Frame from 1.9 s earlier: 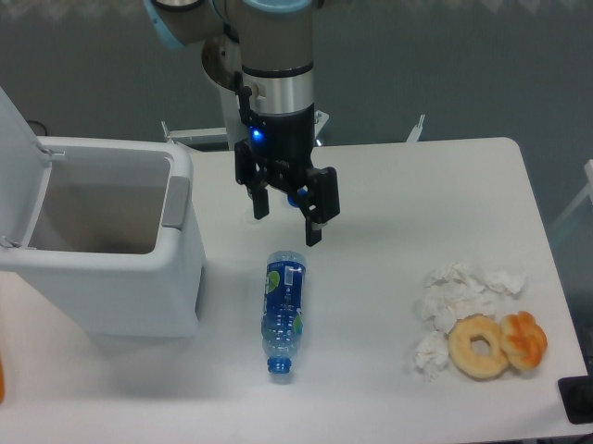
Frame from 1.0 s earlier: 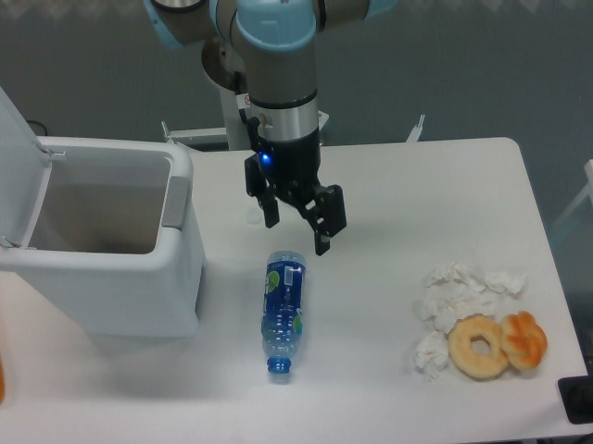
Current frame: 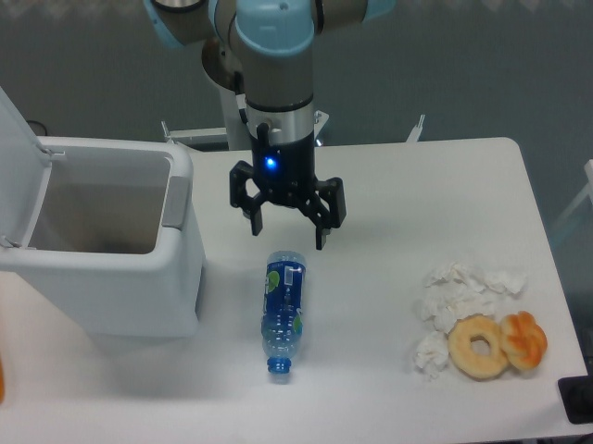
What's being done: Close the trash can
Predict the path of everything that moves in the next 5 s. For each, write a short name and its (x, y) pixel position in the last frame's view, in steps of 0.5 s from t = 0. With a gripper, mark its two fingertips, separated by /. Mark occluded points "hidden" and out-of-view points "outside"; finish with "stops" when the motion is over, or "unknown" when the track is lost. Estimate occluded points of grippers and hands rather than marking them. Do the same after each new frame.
white trash can lid: (4, 162) (4, 162) (4, 162) (4, 162) (4, 162) (4, 162) (5, 161) (6, 160) (12, 159) (36, 166) (56, 176)
gripper: (322, 243)/(264, 230) (282, 230)/(211, 225) (179, 164)/(99, 147) (65, 96)/outside outside outside outside outside outside outside (34, 171)/outside

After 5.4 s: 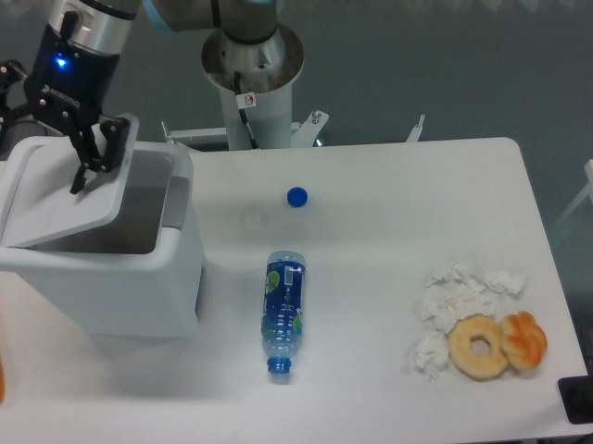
white trash can lid: (70, 184) (77, 190) (82, 195) (85, 198) stops
gripper: (74, 189)/(3, 153) (96, 203)/(26, 169) (114, 208)/(46, 176) (124, 216)/(58, 184) (135, 217)/(70, 186) (135, 214)/(70, 184) (132, 203)/(68, 172) (133, 199)/(69, 169) (134, 200)/(70, 169) (139, 198)/(74, 168) (167, 196)/(98, 167)

